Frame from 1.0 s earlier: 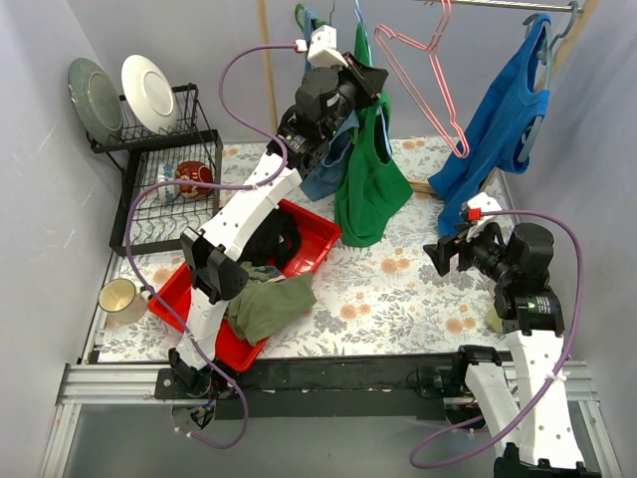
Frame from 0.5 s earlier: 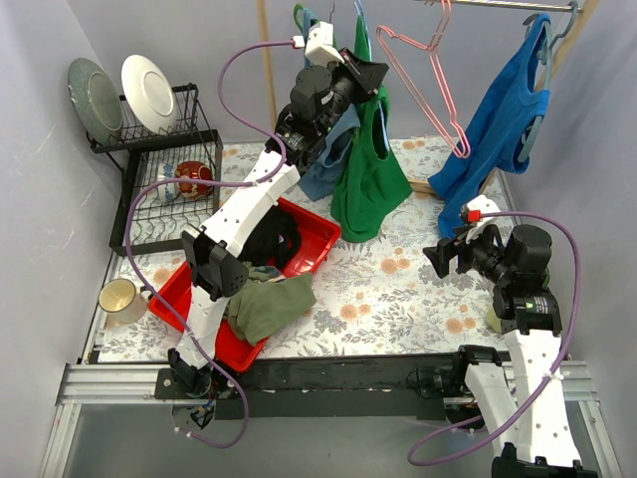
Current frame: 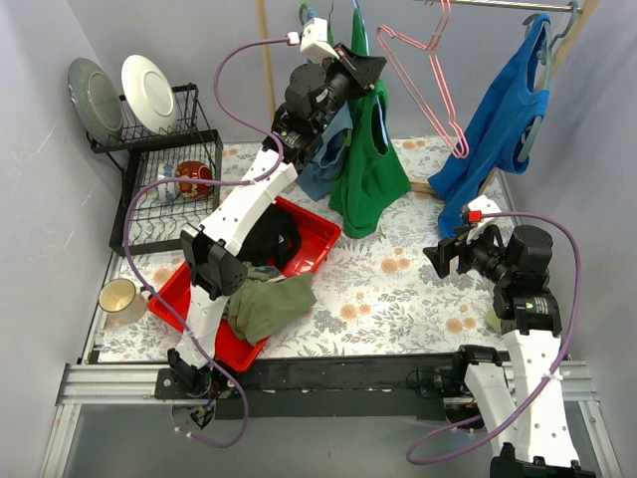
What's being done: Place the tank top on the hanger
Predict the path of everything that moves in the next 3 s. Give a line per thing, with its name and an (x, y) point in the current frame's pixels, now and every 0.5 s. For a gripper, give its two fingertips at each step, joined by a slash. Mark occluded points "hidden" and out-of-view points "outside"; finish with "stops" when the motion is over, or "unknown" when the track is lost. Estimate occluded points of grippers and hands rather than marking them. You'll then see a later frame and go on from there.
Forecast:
light blue hanger: (370, 74) (357, 75) (354, 73) (355, 73) (355, 76) stops
robot's left gripper: (380, 58)/(382, 57) (363, 60)/(365, 58) (365, 60)/(366, 60) (365, 62)/(367, 61) (349, 67)/(369, 57) (304, 102)/(334, 98) unknown
robot's right gripper: (425, 247)/(454, 229) (426, 247)/(454, 229) (425, 247)/(454, 229) (425, 247)/(453, 229) (427, 247)/(455, 230) (451, 224)/(492, 210) unknown

